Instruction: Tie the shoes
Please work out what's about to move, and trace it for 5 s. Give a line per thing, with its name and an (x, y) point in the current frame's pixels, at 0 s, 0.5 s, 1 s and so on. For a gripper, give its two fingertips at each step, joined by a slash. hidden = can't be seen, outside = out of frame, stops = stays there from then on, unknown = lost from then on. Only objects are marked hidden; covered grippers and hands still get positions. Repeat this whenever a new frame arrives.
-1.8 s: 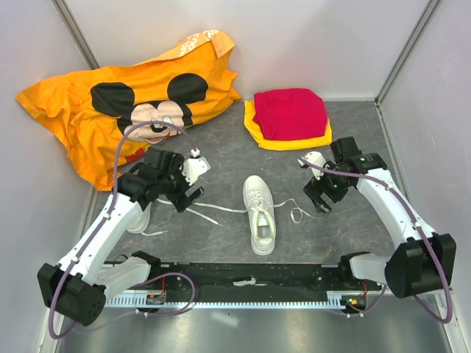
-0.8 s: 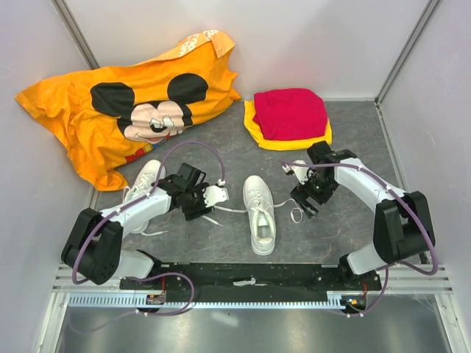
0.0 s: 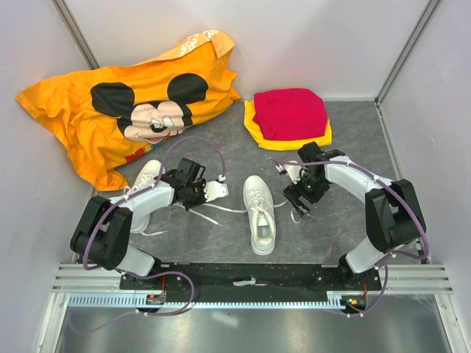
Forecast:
white shoelace: (254, 208) (255, 208) (256, 209) (258, 208) (257, 208) (256, 204) (249, 198) (232, 202) (223, 208) (221, 216) (223, 216)
robot's left gripper: (198, 201)/(199, 204) (199, 203)/(199, 203) (199, 198)/(199, 198) (201, 195)/(201, 195) (201, 197)/(201, 197) (199, 187)/(199, 187) (188, 204)/(188, 204) (185, 218)/(185, 218) (182, 227)/(182, 227) (182, 232)/(182, 232) (202, 193)/(202, 193)
robot's right gripper: (300, 216)/(313, 201) (300, 208)/(302, 207) (310, 200)/(310, 200) (310, 208)/(316, 200) (310, 215)/(313, 211) (322, 178)/(322, 178) (281, 134)/(281, 134) (206, 171)/(206, 171) (171, 178)/(171, 178) (173, 209)/(179, 194) (220, 166)/(233, 143)

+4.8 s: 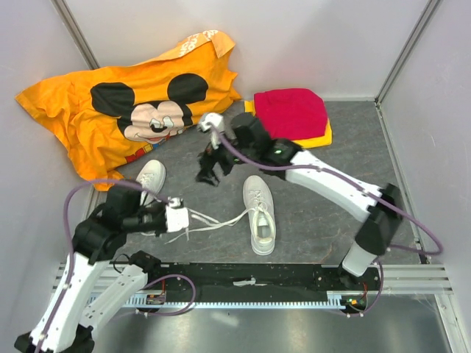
white shoelace: (220, 221) (228, 205) (226, 206) (226, 207) (226, 207) (226, 207) (232, 205) (240, 206) (246, 217) (245, 227) (244, 227)
robot's left gripper: (191, 215)/(191, 215) (218, 161)/(218, 161) (210, 168)/(210, 168) (212, 175)/(212, 175) (212, 175)/(212, 175) (214, 176)/(214, 176) (212, 174)/(212, 174) (205, 196)/(205, 196) (215, 233)/(215, 233) (225, 215)/(224, 233) (252, 190)/(254, 208)
robot's right gripper: (196, 179)/(207, 158) (249, 190)/(258, 164) (235, 225)/(235, 205) (224, 232)/(225, 216) (225, 229)/(226, 217) (229, 221)/(229, 221) (234, 208)/(234, 208) (264, 194)/(264, 194) (282, 204)/(282, 204) (279, 211)/(279, 211) (269, 206)/(269, 206)

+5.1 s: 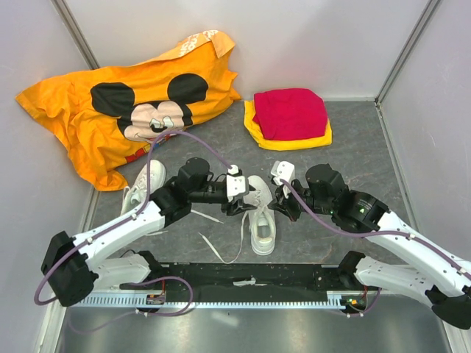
robot's left gripper: (256, 191)/(257, 207) (269, 200)/(270, 207) (267, 207)/(268, 210) (261, 195)/(264, 207) (257, 190)/(265, 206) (258, 189)/(267, 203) (261, 188)/(268, 199) (263, 194)/(263, 194) (262, 202)/(262, 202) (257, 205)/(257, 205) (258, 205)/(258, 205)
robot's right gripper: (268, 205)/(268, 205) (265, 199)/(265, 199) (267, 197)/(267, 197) (267, 194)/(267, 194) (265, 195)/(265, 195) (264, 194)/(264, 194) (264, 192)/(264, 192) (264, 192)/(267, 192) (261, 200)/(271, 189) (264, 201)/(269, 192) (263, 206)/(265, 200)

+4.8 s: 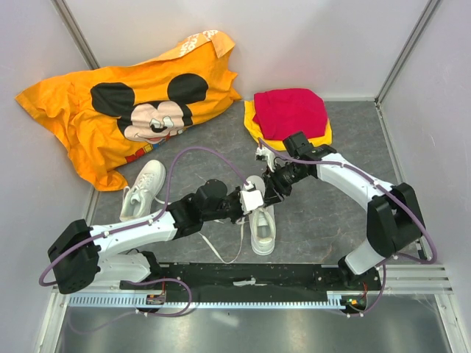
robot's left gripper: (258, 205)/(258, 205) (258, 206)/(258, 206) (257, 208)/(257, 208) (257, 207)/(257, 207) (258, 210)/(258, 210) (257, 209)/(257, 209) (260, 206)/(260, 206) (261, 205)/(261, 205) (264, 202)/(264, 202) (269, 201)/(269, 201) (269, 201)/(269, 201)
robot's right gripper: (263, 205)/(265, 199) (262, 203)/(263, 199) (264, 196)/(264, 196) (264, 199)/(267, 193) (258, 198)/(262, 191) (259, 196)/(259, 196) (264, 196)/(264, 196) (262, 194)/(262, 194) (262, 194)/(262, 194) (261, 196)/(265, 191) (275, 188)/(278, 187)

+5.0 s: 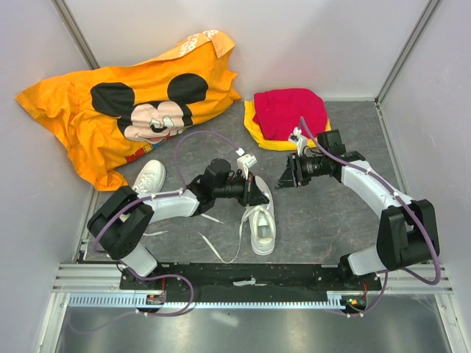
robot's left gripper: (269, 201)/(269, 201) (270, 202)/(270, 202) (270, 203)/(270, 203) (270, 203)/(270, 203) (267, 202)/(270, 204) (253, 198)/(257, 203) (254, 178)/(262, 187) (263, 179)/(263, 179) (258, 179)/(258, 179) (254, 181)/(254, 181) (253, 182)/(253, 182)
robot's right gripper: (275, 187)/(278, 186) (272, 195)/(275, 194) (269, 194)/(272, 194) (268, 196)/(268, 196) (270, 191)/(270, 191) (270, 182)/(270, 182) (263, 178)/(263, 178) (260, 176)/(260, 176) (248, 205)/(252, 183) (236, 257)/(230, 239) (228, 269)/(223, 255)

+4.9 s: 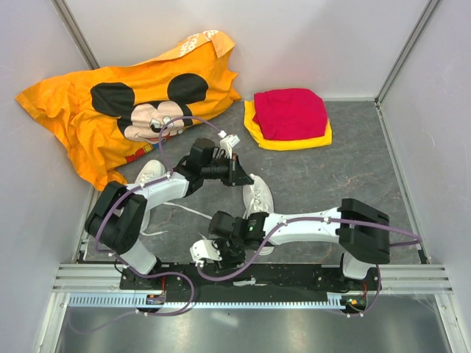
white shoelace: (244, 218) (244, 218) (254, 210) (263, 202) (265, 196) (259, 196) (253, 197) (249, 202) (254, 205) stops
robot's left gripper: (253, 182)/(253, 182) (253, 181)/(253, 181) (253, 180)/(253, 180) (251, 177)/(251, 177) (242, 170)/(242, 170) (227, 165)/(227, 165) (212, 163)/(212, 163) (199, 186)/(199, 186) (193, 194)/(193, 194) (184, 196)/(184, 196) (186, 197)/(186, 197)
robot's right gripper: (228, 268)/(223, 254) (225, 264)/(225, 264) (242, 212)/(242, 212) (300, 201)/(300, 201) (333, 201)/(333, 201) (335, 219)/(335, 219) (336, 213)/(336, 213) (333, 214)/(333, 214) (346, 211)/(346, 211) (352, 208)/(352, 208) (351, 209)/(351, 209)

